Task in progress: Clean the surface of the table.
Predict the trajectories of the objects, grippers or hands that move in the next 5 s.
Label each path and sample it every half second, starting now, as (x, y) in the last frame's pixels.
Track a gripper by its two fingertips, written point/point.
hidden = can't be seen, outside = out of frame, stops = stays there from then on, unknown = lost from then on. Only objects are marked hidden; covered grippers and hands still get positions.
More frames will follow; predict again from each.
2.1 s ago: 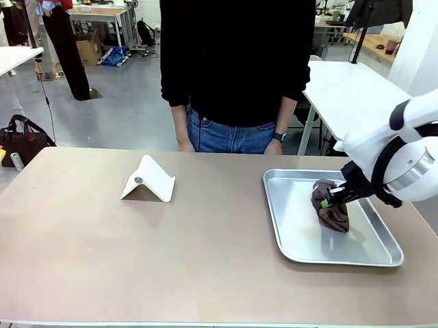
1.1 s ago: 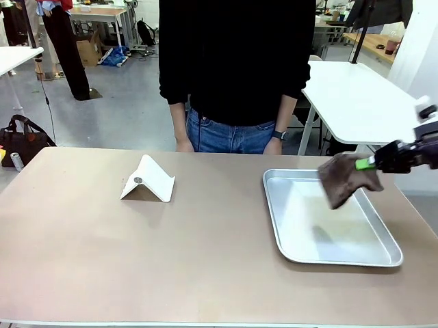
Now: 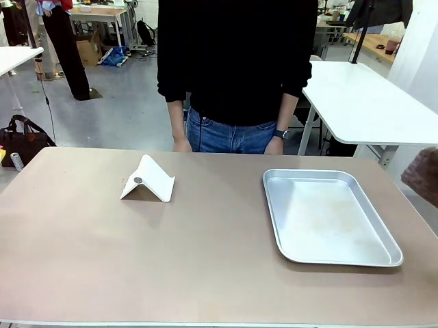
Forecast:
brown cloth: (430, 176) (427, 183) (428, 182) (428, 182) (427, 181) (414, 167) (351, 147) (270, 148) (229, 173) (226, 189) (227, 191)
pink lint roller with black handle: hidden hidden hidden hidden hidden (1, 121) (46, 122) (114, 132) (138, 156) (148, 165) (151, 166)
robot's left gripper: outside outside outside outside outside outside outside (89, 120)/(89, 129) (119, 147)/(115, 153) (136, 158)/(132, 163) (137, 156)/(133, 162)
robot's right gripper: outside outside outside outside outside outside (367, 130)/(368, 128) (274, 132)/(274, 130) (229, 159)/(228, 158) (228, 178)/(227, 177) (228, 178)/(227, 177)

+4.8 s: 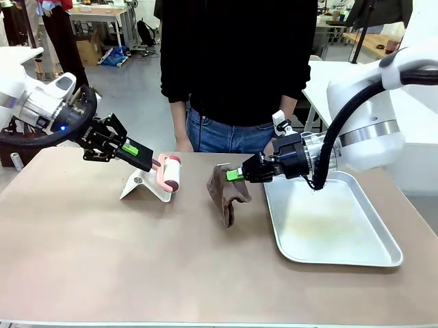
brown cloth: (227, 191) (227, 191) (226, 192) (225, 192) (225, 195) (227, 201) stops
robot's left gripper: (138, 155)/(134, 161) (137, 158)/(133, 163) (135, 161)/(130, 166) (145, 150)/(140, 155) (148, 157)/(143, 160) (147, 156)/(141, 160) (146, 158)/(141, 162) (146, 158)/(141, 162) (146, 159)/(140, 163) (142, 160)/(137, 164) (143, 158)/(134, 166)
robot's right gripper: (228, 179)/(227, 177) (228, 178)/(227, 177) (231, 187)/(230, 186) (229, 186)/(228, 185) (226, 187)/(226, 186) (233, 190)/(232, 189) (233, 189)/(231, 188) stops

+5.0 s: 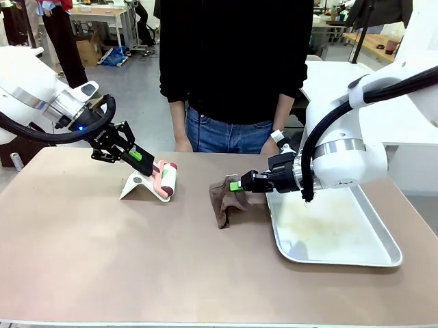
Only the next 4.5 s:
brown cloth: (228, 198) (231, 203) (237, 204) stops
robot's left gripper: (143, 158)/(134, 166) (140, 155)/(122, 171) (133, 145)/(113, 165) (111, 131)/(93, 154) (53, 120)/(44, 154) outside outside outside/(2, 188) stops
robot's right gripper: (235, 190)/(229, 187) (239, 191)/(228, 185) (248, 192)/(231, 189) (259, 180)/(236, 181) (275, 168)/(256, 156) (316, 176)/(316, 149) (394, 208)/(407, 176) (405, 224)/(422, 193) stops

